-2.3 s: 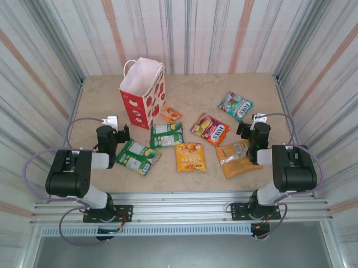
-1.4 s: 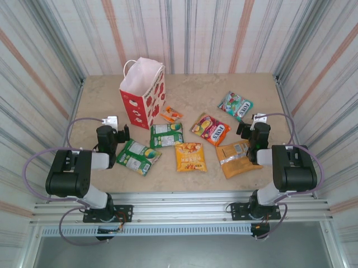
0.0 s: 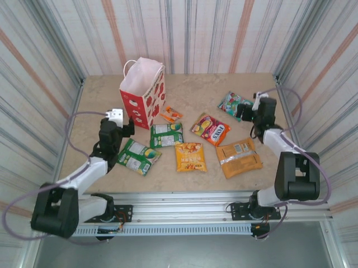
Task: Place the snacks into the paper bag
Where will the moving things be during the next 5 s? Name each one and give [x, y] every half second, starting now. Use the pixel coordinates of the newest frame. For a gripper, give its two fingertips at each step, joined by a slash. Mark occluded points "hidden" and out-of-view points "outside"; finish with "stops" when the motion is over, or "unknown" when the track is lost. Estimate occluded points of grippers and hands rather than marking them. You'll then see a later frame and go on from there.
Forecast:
yellow snack bag: [191, 157] [191, 157] [191, 157] [191, 157] [191, 157] [189, 156] [187, 132] [179, 91] [159, 47] [146, 56] [140, 78]
robot's left gripper: [112, 117]/[131, 117] [129, 124]/[140, 124] [160, 155]/[167, 154] [170, 157]/[176, 155] [177, 157]/[183, 155] [183, 156]/[184, 155] [184, 141]/[185, 141] [169, 90]/[170, 91] [144, 44]/[146, 45] [141, 55]/[142, 55] [136, 65]/[138, 66]
robot's right gripper: [238, 106]/[257, 109] [208, 124]/[224, 127] [203, 147]/[215, 151] [201, 150]/[210, 154] [199, 154]/[205, 157] [195, 152]/[202, 155] [206, 134]/[215, 135] [202, 129]/[211, 129] [185, 128]/[195, 126] [180, 131]/[190, 128] [180, 132]/[190, 129]

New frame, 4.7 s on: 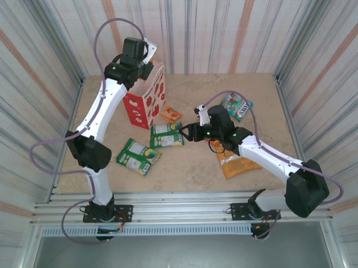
yellow snack bag: [144, 68] [138, 85] [140, 93] [140, 96] stops
green snack bag: [138, 157] [138, 157] [138, 157] [138, 157] [138, 157] [137, 157] [136, 155] [139, 153] [154, 148] [162, 140] [160, 147]
robot's left gripper: [140, 62]/[142, 63] [132, 64]/[138, 68] [130, 77]/[142, 83] [108, 125]/[120, 125] [121, 150]/[131, 146] [123, 149]/[131, 144] [127, 151]/[133, 148] [127, 150]/[133, 146] [124, 132]/[132, 128] [141, 126]/[148, 134] [152, 134]/[157, 146]
robot's right gripper: [180, 131]/[190, 128] [179, 132]/[189, 129] [176, 132]/[186, 132] [159, 154]/[168, 158] [150, 162]/[159, 168] [145, 158]/[153, 165] [143, 155]/[148, 160] [145, 154]/[147, 156] [159, 147]/[161, 147] [171, 139]/[172, 138] [170, 146]/[171, 143]

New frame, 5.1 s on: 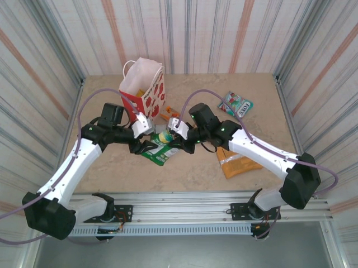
green snack bag: [160, 147] [157, 145] [161, 135] [151, 72] [140, 56] [138, 71] hidden hidden hidden hidden hidden
robot's left gripper: [154, 135]/[157, 147] [159, 140]/[160, 147] [158, 135]/[159, 138] [146, 74]/[149, 78] [130, 42]/[135, 44] [136, 72]/[139, 74] [132, 66]/[140, 70] [127, 107]/[135, 109] [139, 140]/[145, 138] [149, 142]/[154, 140] [155, 139]/[159, 137]
robot's right gripper: [170, 146]/[170, 143] [167, 143]/[168, 140] [174, 137]/[178, 125] [181, 133]/[188, 123] [181, 134]/[189, 125] [181, 134]/[188, 126] [179, 133]/[187, 127] [182, 131]/[191, 131] [182, 132]/[190, 135] [178, 132]/[186, 136] [172, 132]/[178, 135]

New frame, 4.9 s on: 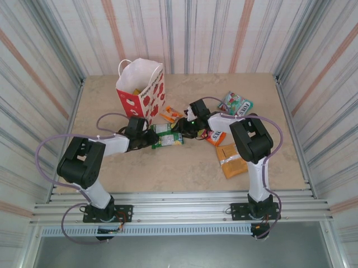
green snack bag: [167, 135] [170, 137] [169, 137] [167, 136] [164, 138] [158, 116] [149, 95] [141, 75] [139, 78] [140, 88] [141, 91]
robot's left gripper: [155, 140]/[159, 138] [154, 139]/[161, 137] [157, 119]/[166, 124] [159, 127]/[165, 137] [166, 133]/[167, 136] [159, 111]/[161, 114] [136, 51]/[139, 53] [137, 57]/[140, 59] [141, 73]/[143, 74] [143, 83]/[145, 85] [140, 84]/[146, 87]
robot's right gripper: [172, 132]/[179, 135] [176, 134]/[178, 135] [180, 129]/[181, 128] [176, 135]/[177, 133] [175, 136]/[175, 135] [180, 129]/[185, 121] [176, 137]/[182, 131] [176, 144]/[182, 140] stops

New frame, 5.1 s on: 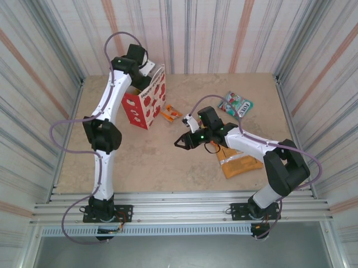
small orange snack packet: [171, 113] [171, 113] [171, 113] [171, 113] [171, 113] [175, 117] [176, 120] [171, 118] [165, 104] [160, 91] [145, 68]
robot's left gripper: [139, 83]/[146, 87] [122, 69]/[132, 73] [125, 117]/[133, 118] [131, 138]/[138, 137] [131, 139]/[139, 139] [135, 138]/[142, 138] [153, 133]/[160, 136] [156, 127]/[164, 127] [163, 123]/[165, 123] [158, 103]/[158, 104] [134, 64]/[135, 65]
robot's right gripper: [175, 145]/[182, 141] [178, 125]/[187, 126] [169, 124]/[177, 129] [168, 119]/[173, 124] [169, 120]/[170, 120] [176, 125]/[176, 125] [179, 132]/[179, 132] [175, 131]/[176, 131] [173, 131]/[173, 131] [174, 129]/[179, 128] [176, 131]/[182, 130]

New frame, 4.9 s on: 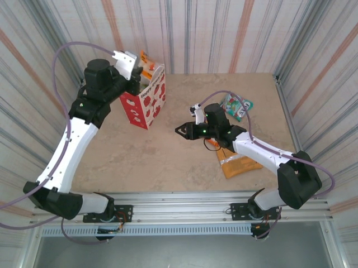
small orange snack packet: [145, 66] [143, 74] [141, 83] [139, 90] [139, 92] hidden hidden [138, 94] stops
large orange pouch with silver stripe: [239, 158] [239, 158] [239, 158] [239, 158] [239, 158] [239, 158] [232, 158] [217, 159] [212, 159] stops
robot's left gripper: [140, 69]/[141, 69] [137, 67]/[137, 67] [143, 79]/[144, 80] [142, 84]/[145, 86] [140, 71]/[149, 76] [144, 86]/[153, 92] [146, 111]/[154, 117] [161, 125]/[168, 131] [187, 142]/[195, 145] [197, 147]/[205, 148] [204, 153]/[210, 153]
robot's right gripper: [176, 131]/[182, 130] [179, 132]/[185, 131] [184, 129]/[190, 129] [191, 128]/[199, 129] [221, 129]/[230, 133] [250, 144]/[261, 154] [232, 151]/[244, 157] [211, 140]/[222, 144] [220, 160]/[229, 166] [218, 165]/[226, 171] [218, 165]/[224, 170]

